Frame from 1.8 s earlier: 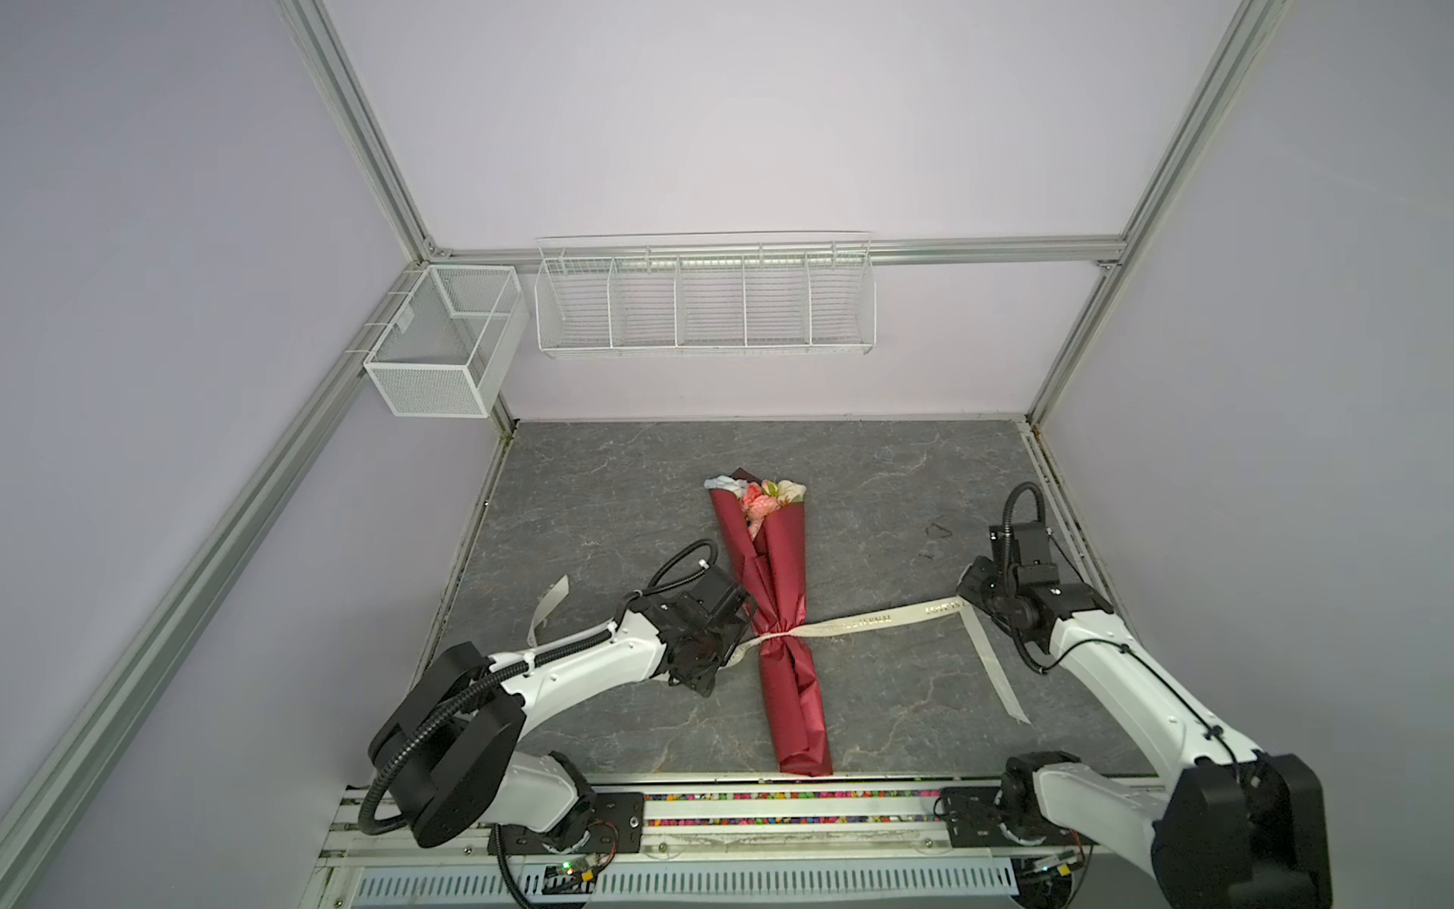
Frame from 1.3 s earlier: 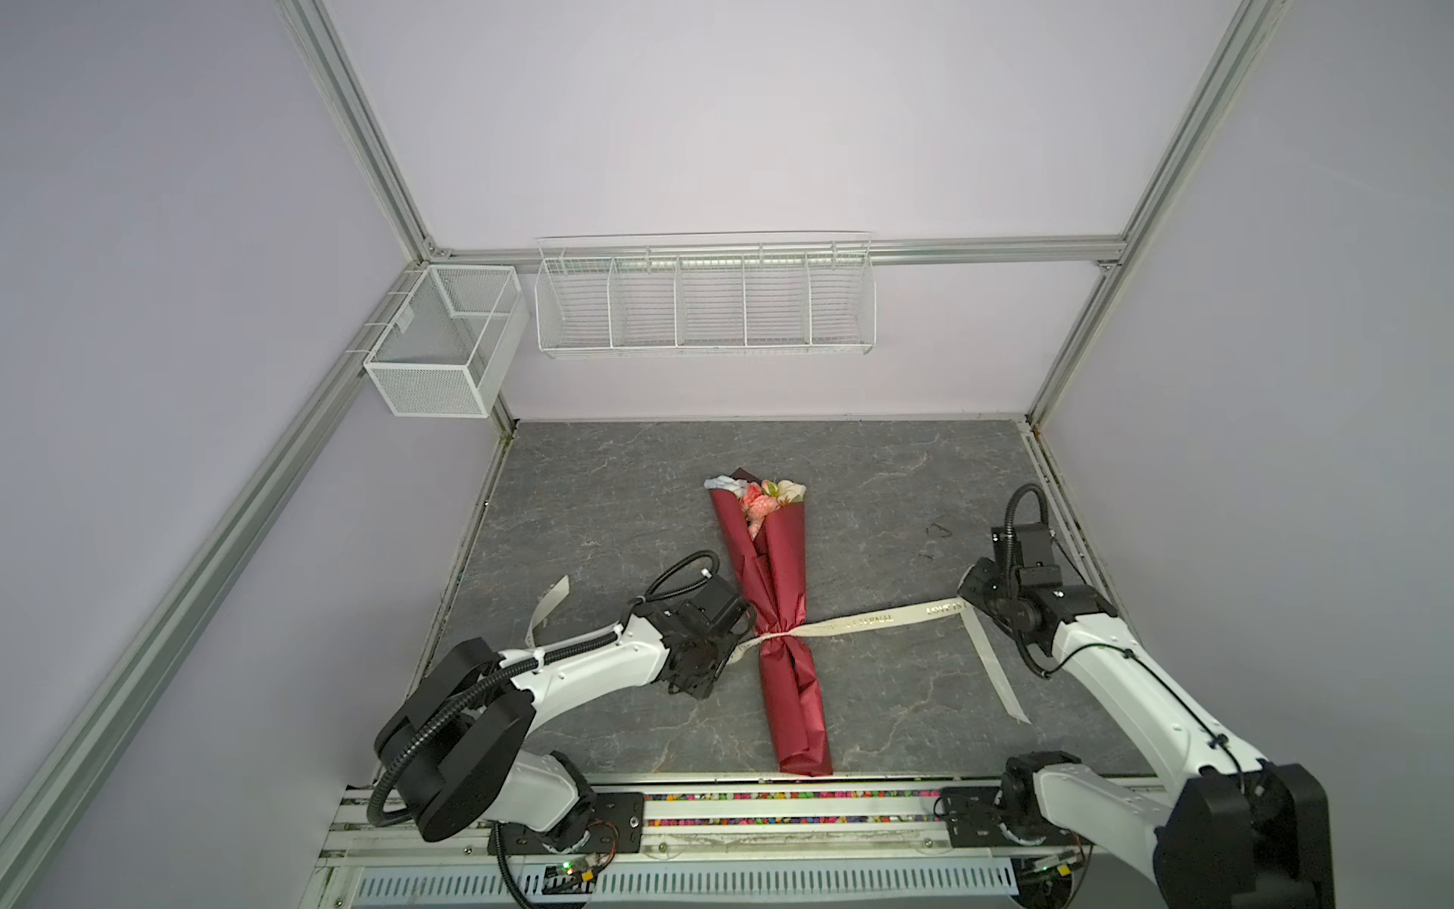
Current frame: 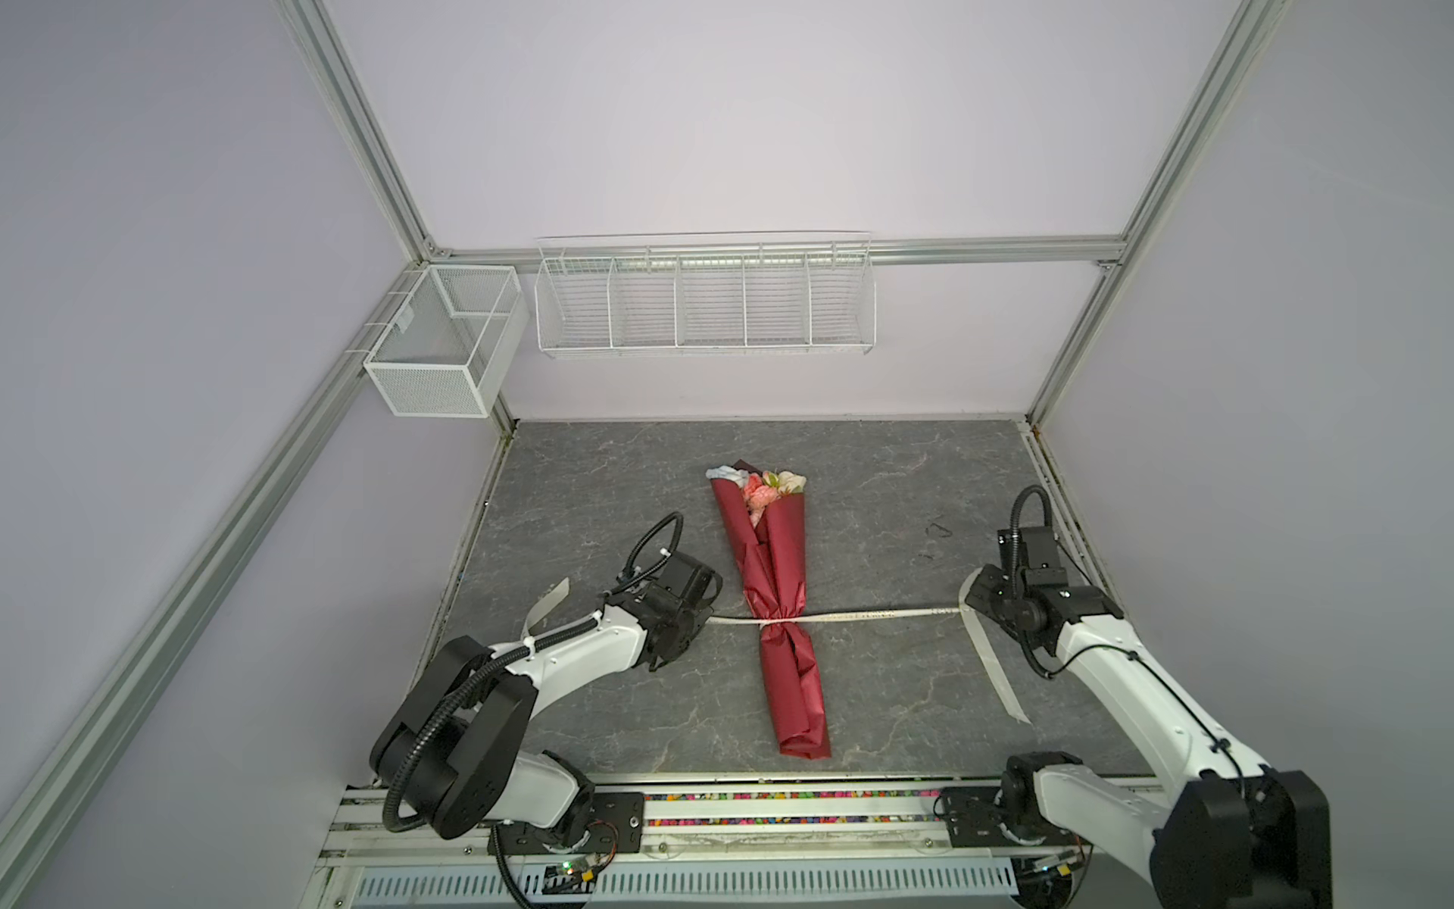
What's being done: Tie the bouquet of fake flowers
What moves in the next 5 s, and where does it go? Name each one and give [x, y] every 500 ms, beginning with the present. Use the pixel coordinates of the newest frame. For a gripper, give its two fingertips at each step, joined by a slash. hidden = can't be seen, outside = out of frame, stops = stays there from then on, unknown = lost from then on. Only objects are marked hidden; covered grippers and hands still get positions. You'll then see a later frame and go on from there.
left gripper: [704, 623]/[706, 616] [697, 630]/[699, 623] [679, 631]/[681, 624] [659, 630]/[661, 623] [644, 625]/[646, 618] [650, 600]/[650, 593] [659, 586]/[659, 579] [659, 591]/[659, 584] [657, 600]/[656, 593] [655, 610]/[653, 601] [656, 626]/[662, 603]
right gripper: [966, 600]/[970, 607] [954, 568]/[961, 584] [911, 566]/[925, 591] [859, 572]/[883, 606] [802, 586]/[833, 625] [725, 632]/[752, 657] [683, 618]/[707, 637] [663, 607]/[679, 620] [690, 600]/[705, 616] [716, 594]/[730, 611] [727, 591]/[741, 609]

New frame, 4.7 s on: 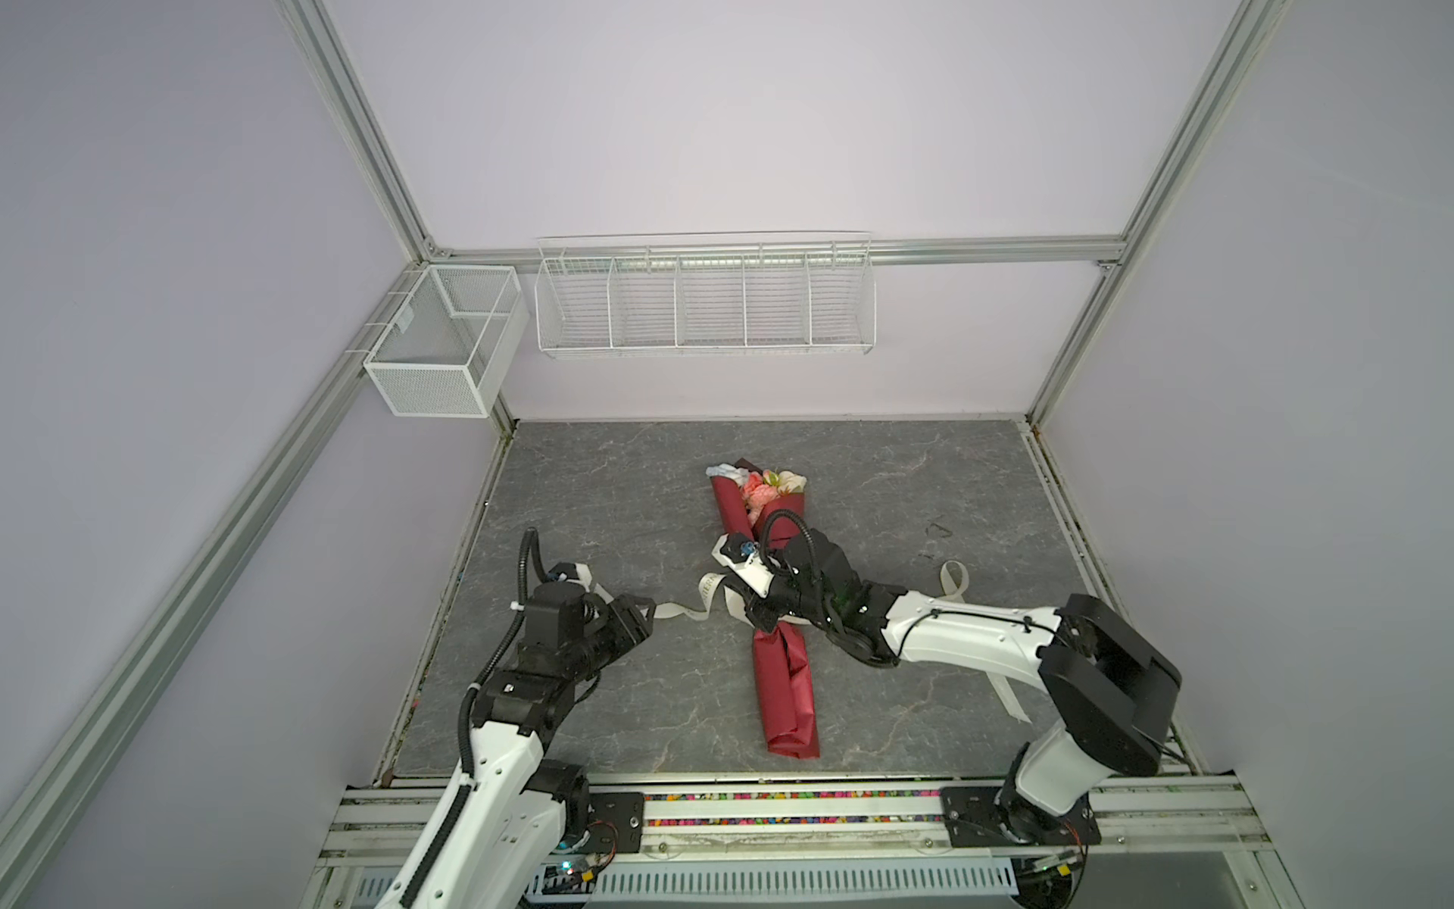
cream ribbon: [832, 618] [832, 618] [841, 618] [845, 618] [845, 618] [847, 618] [851, 618] [852, 619] [830, 608] [740, 564] [725, 588]
left gripper: [654, 614]/[652, 604] [657, 634]/[668, 602] [702, 609]/[711, 582] [713, 615]/[718, 588] [715, 601]/[718, 591] [716, 596]/[716, 587] [717, 594]/[717, 585] [718, 590]/[718, 581] [718, 591]/[718, 582] [720, 600]/[718, 591] [718, 602]/[716, 595]
right gripper: [727, 591]/[741, 609] [727, 591]/[741, 609] [727, 591]/[741, 609] [725, 591]/[738, 609] [725, 591]/[738, 609] [780, 555]/[802, 590] [894, 574]/[915, 598] [936, 584]/[950, 598] [886, 544]/[893, 551] [710, 478]/[719, 488] [703, 540]/[714, 553]

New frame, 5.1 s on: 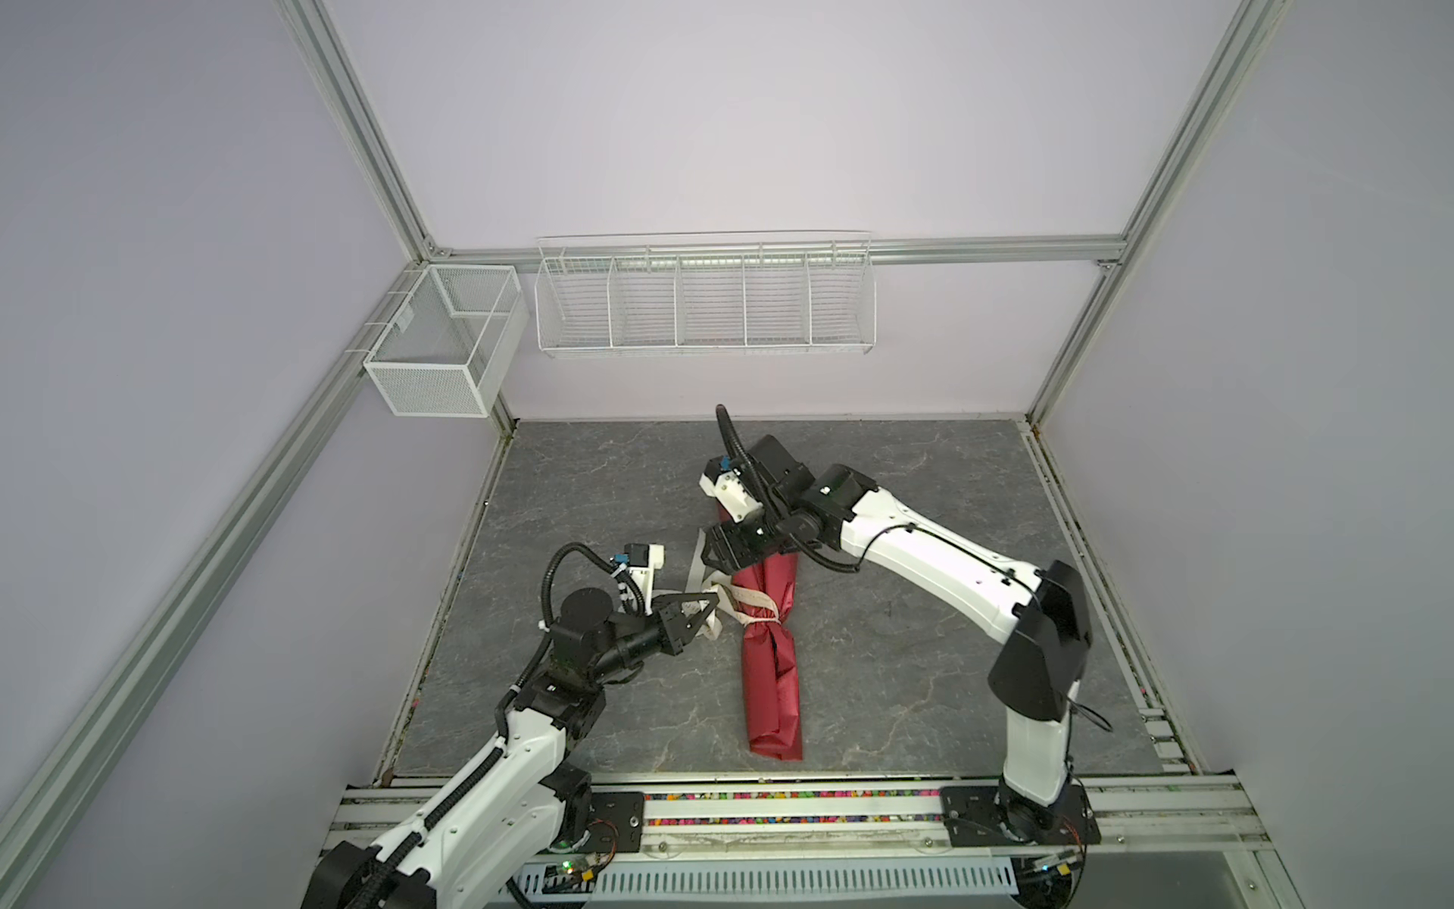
cream ribbon: [722, 593] [725, 598] [725, 602] [719, 604] [712, 606] [702, 607] [702, 607] [700, 607] [704, 607] [732, 615] [738, 631]
left gripper: [718, 602]/[716, 595] [727, 607]/[724, 600] [738, 614]/[734, 607] [712, 615]/[712, 597] [685, 616]/[690, 588] [666, 617]/[677, 596] [670, 611]/[677, 600] [668, 589]/[672, 582] [668, 573]/[666, 564] [743, 615]/[740, 608] [794, 691]/[792, 682]
right gripper: [702, 552]/[713, 566] [727, 573]/[741, 593] [727, 591]/[738, 609] [728, 593]/[737, 608] [729, 595]/[736, 607] [732, 595]/[736, 604] [732, 595]/[736, 604] [736, 591]/[741, 600] [741, 586]/[745, 595] [751, 578]/[756, 587] [748, 573]/[753, 583]

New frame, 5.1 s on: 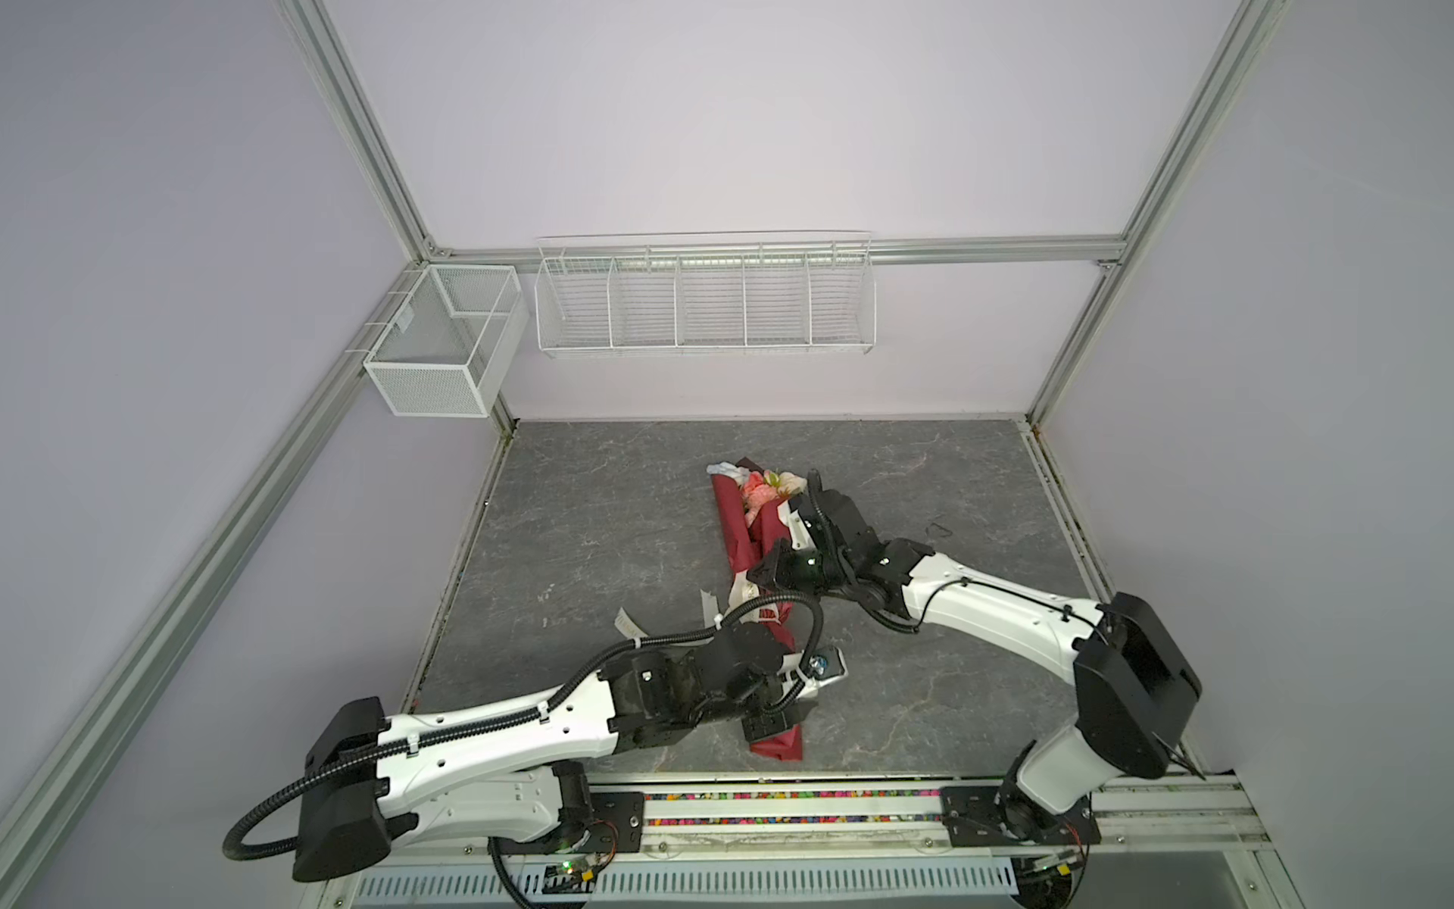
cream ribbon: [738, 634] [757, 652] [757, 652] [757, 652] [757, 652] [757, 652] [757, 652] [764, 639] [776, 629] [775, 641] [772, 641]
left gripper: [804, 707]/[802, 698] [743, 620]/[738, 614] [761, 623]/[745, 607] [769, 619]/[746, 605] [763, 613]/[747, 599] [751, 601]/[744, 595] stops
right gripper: [748, 573]/[752, 582] [748, 579]/[752, 589] [743, 582]/[748, 591] [741, 582]/[748, 591] [743, 582]/[751, 592] [762, 595]/[775, 612] [788, 650]/[802, 667] [811, 647]/[820, 660] [836, 611]/[844, 629] [827, 641]/[839, 665] [809, 654]/[828, 683]

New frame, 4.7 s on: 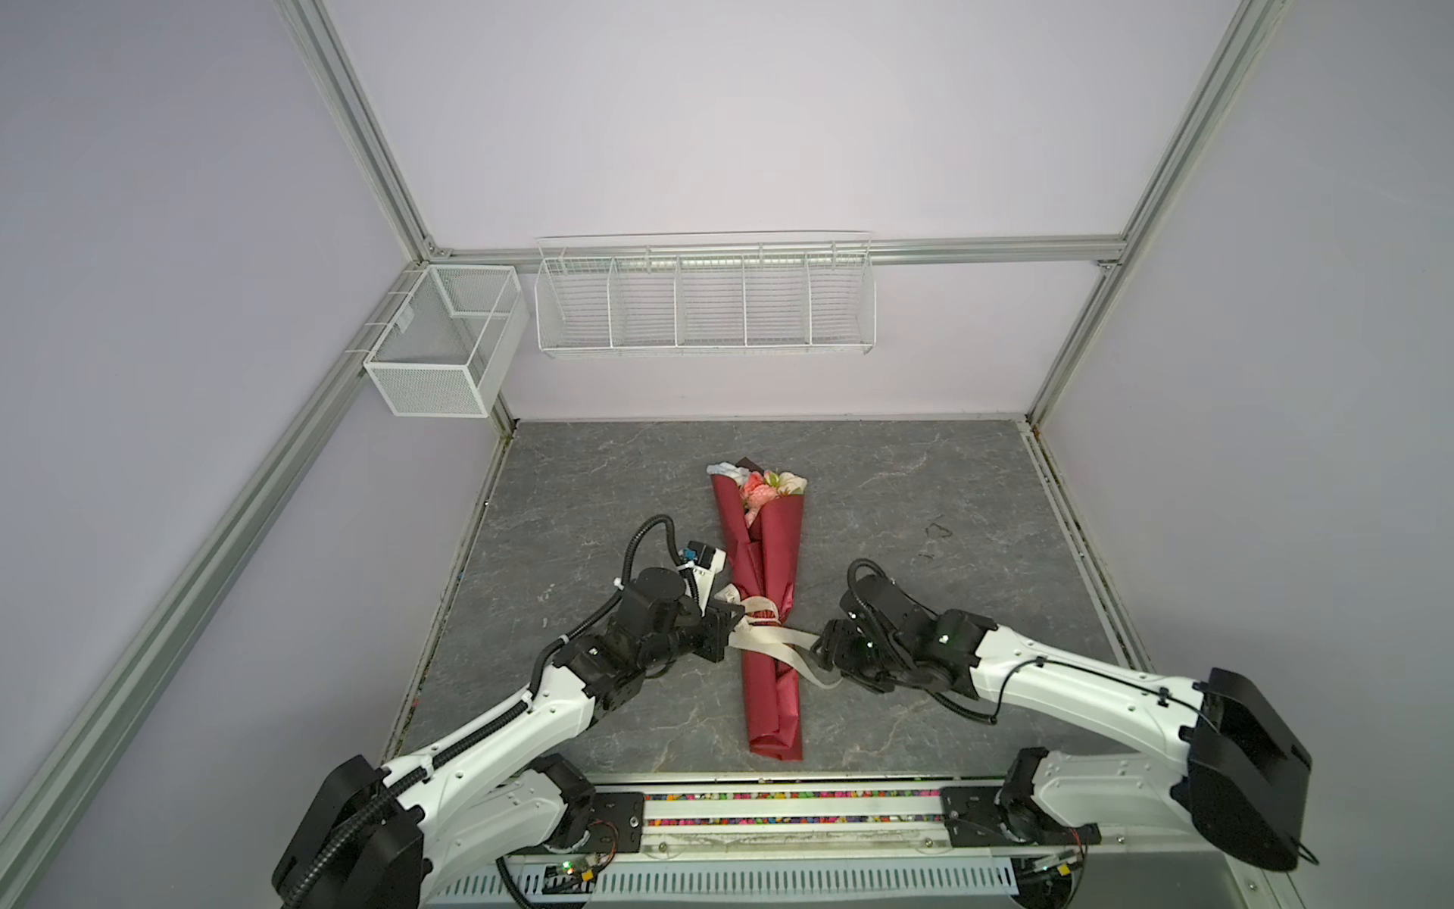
left gripper: [745, 609]/[738, 602] [748, 609]/[741, 602] [748, 609]/[741, 602] [746, 609]/[740, 602] [741, 610]/[734, 604] [735, 612]/[729, 605] [730, 622]/[726, 615] [719, 639]/[715, 633] [707, 649]/[699, 641] [694, 657]/[684, 640] [691, 662]/[695, 629]
right gripper: [813, 650]/[829, 675] [807, 657]/[827, 689] [782, 664]/[800, 698] [804, 652]/[816, 669] [806, 631]/[818, 648] [808, 611]/[821, 628] [802, 621]/[812, 634] [803, 634]/[812, 647] [827, 617]/[835, 630] stops

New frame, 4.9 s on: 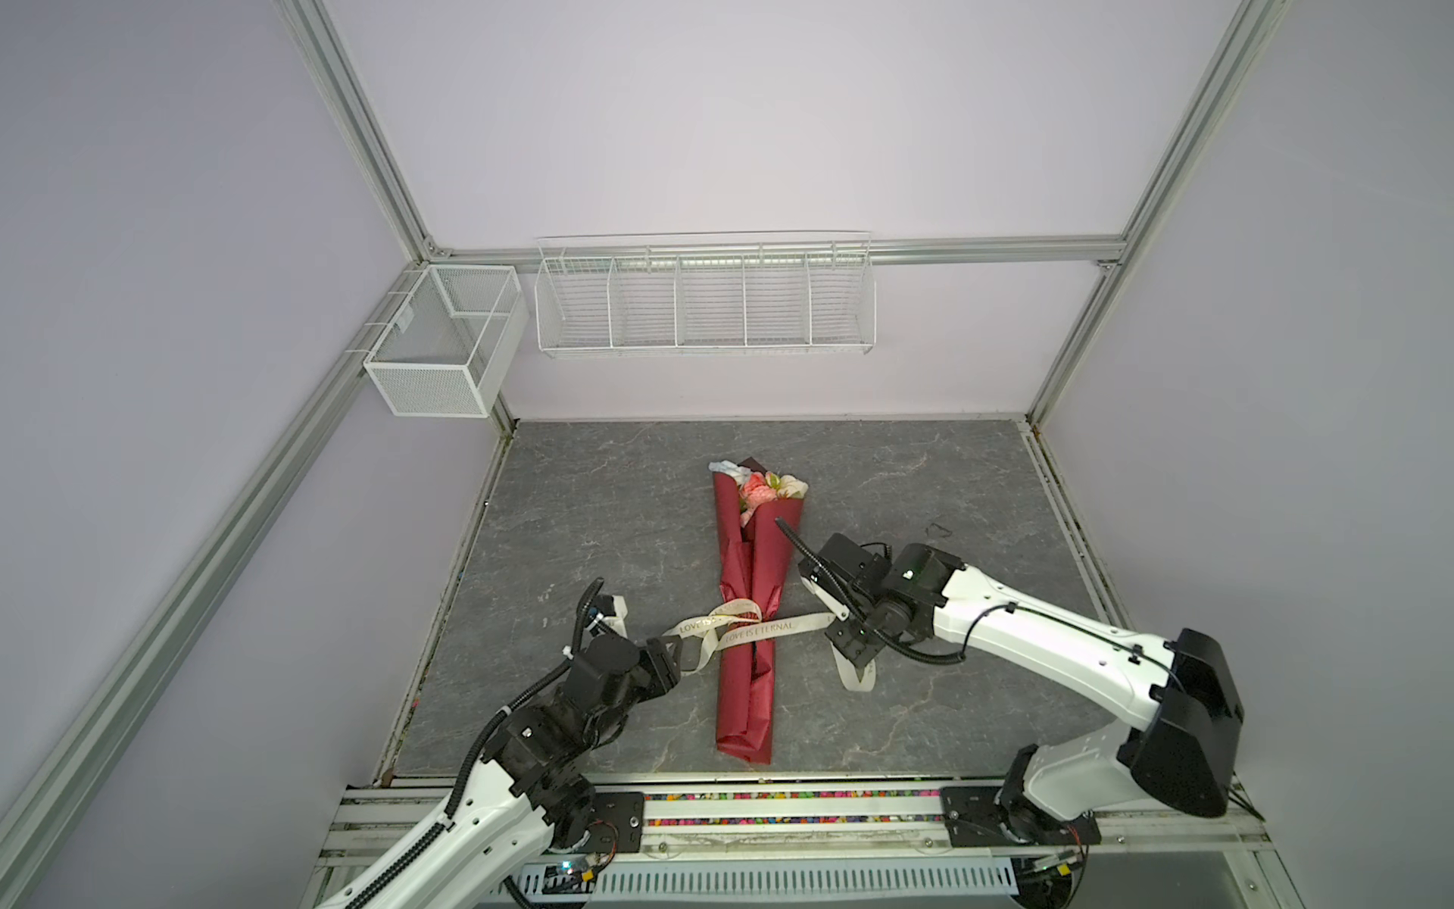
left gripper: [677, 673]/[677, 636] [733, 632]/[750, 609] [729, 642]/[750, 617] [731, 635]/[752, 613] [738, 629]/[754, 611] [742, 631]/[755, 616] [748, 639]/[757, 630] [747, 649]/[756, 640] [745, 645]/[754, 636] [741, 640]/[750, 631] [740, 631]/[749, 622]
right gripper: [829, 620]/[836, 632] [829, 625]/[836, 636] [829, 625]/[836, 636] [829, 625]/[836, 637] [829, 627]/[836, 639] [818, 637]/[828, 650] [780, 639]/[794, 657] [770, 629]/[787, 649] [757, 625]/[770, 645] stops

